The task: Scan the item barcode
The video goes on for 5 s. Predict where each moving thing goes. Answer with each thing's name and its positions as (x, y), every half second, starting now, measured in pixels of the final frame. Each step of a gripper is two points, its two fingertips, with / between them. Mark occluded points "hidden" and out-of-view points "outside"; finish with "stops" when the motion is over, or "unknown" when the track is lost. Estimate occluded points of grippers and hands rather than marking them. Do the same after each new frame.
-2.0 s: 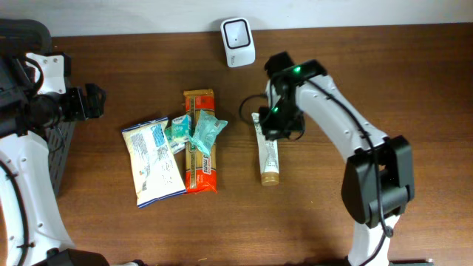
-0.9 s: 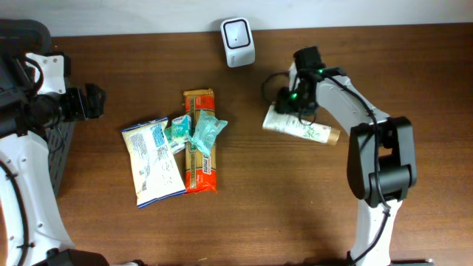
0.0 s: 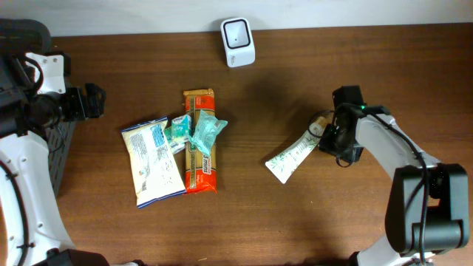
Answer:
white tube with gold cap: (297, 150) (272, 153) (270, 153) (267, 153) (270, 151) (274, 149) (277, 146) (287, 141) (290, 140) (290, 140) (280, 141)
robot's right gripper: (326, 149)/(340, 155) (269, 132)/(281, 132) (267, 173)/(282, 160) (277, 166)/(277, 166) (273, 162)/(282, 162) (277, 140)/(277, 140) (284, 140)/(287, 140) (273, 159)/(273, 159) (269, 135)/(276, 134) (283, 147)/(303, 140) (275, 152)/(275, 152)

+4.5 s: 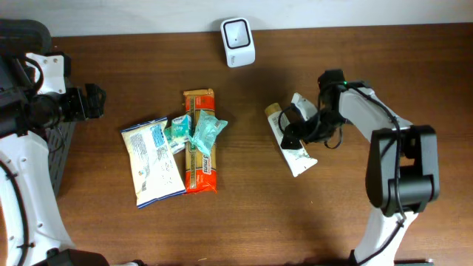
white tube with gold cap: (290, 140) (280, 141) (270, 141) (262, 133) (260, 90) (266, 93) (272, 96) (274, 101) (262, 112) (247, 88) (236, 49)
robot's right gripper: (283, 147)/(303, 140) (275, 152)/(275, 152) (270, 148)/(284, 147) (272, 149)/(272, 149) (263, 105)/(263, 105) (267, 42)/(267, 42) (279, 91)/(299, 90) (276, 111)/(276, 111) (263, 123)/(263, 122) (257, 126)/(258, 126) (251, 23)/(251, 23)

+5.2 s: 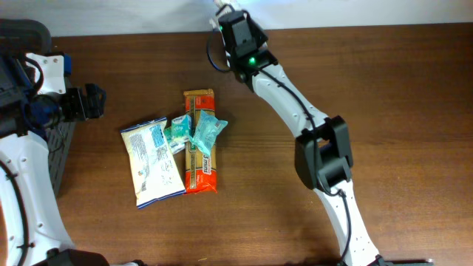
white tube with gold cap: (231, 35) (311, 45) (369, 75) (370, 142) (379, 148) (384, 151) stops
teal plastic pouch: (207, 132) (207, 132) (207, 132) (207, 133) (205, 134) (217, 139) (234, 147) (237, 152) (240, 157) (245, 155) (251, 153)
robot's right gripper: (248, 27)/(248, 27) (254, 54)/(254, 54) (376, 102)/(376, 102) (344, 124)/(369, 131) (205, 124)/(234, 128) (202, 136)/(211, 136) (220, 133)/(220, 133) (266, 147)/(267, 146) (245, 174)/(246, 173) (239, 154)/(247, 150) (240, 125)/(269, 112)

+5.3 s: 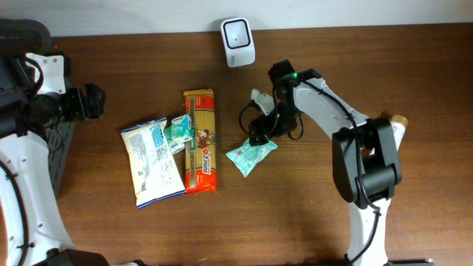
teal plastic pouch: (251, 153) (251, 153) (250, 113) (252, 47) (251, 13) (252, 17) (293, 51) (356, 136) stops
orange spaghetti packet: (200, 141) (200, 141) (200, 141) (200, 141) (200, 141) (200, 141) (200, 141) (200, 141) (200, 141) (205, 143) (235, 144)
robot's right gripper: (251, 142)/(270, 134) (249, 146)/(263, 140) (270, 132)/(270, 132) (277, 93)/(277, 93) outside (246, 13)/(246, 13) (324, 62)/(324, 62) (369, 131)/(384, 136) (244, 107)/(275, 109) (197, 141)/(208, 142) (255, 134)/(255, 134)

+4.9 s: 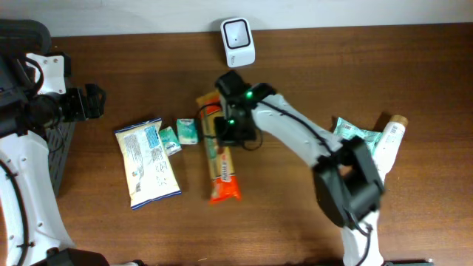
orange spaghetti packet: (218, 147) (281, 137) (265, 145) (265, 145) (264, 145) (261, 147) (259, 150) (257, 145) (259, 113) (261, 81) (272, 67)
robot's right gripper: (220, 143)/(220, 143) (272, 136)/(279, 133) (265, 111)/(292, 109) (264, 144)/(283, 145) (258, 150)/(271, 149) (276, 145)/(276, 145) (257, 153)/(259, 152) (246, 150)/(275, 134) (258, 157)/(261, 156) (259, 109)/(261, 109) (278, 41)/(280, 40)

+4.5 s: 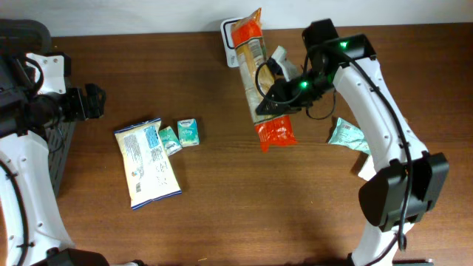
orange spaghetti packet: (261, 81) (272, 67) (283, 53) (299, 52) (341, 107) (358, 129) stops
small teal tissue pack: (188, 132) (188, 132) (188, 132) (188, 132) (188, 132) (188, 132) (188, 134) (189, 136) (209, 136) hidden (228, 162)
robot's right gripper: (259, 109)/(261, 109) (278, 41)/(280, 40) (278, 48)/(279, 47) (325, 66)/(328, 67) (349, 143)/(362, 147) (333, 103)/(356, 108) (182, 127)/(197, 122) (182, 129)/(193, 124) (198, 143)/(198, 143) (271, 125)/(271, 125) (238, 159)/(245, 152)

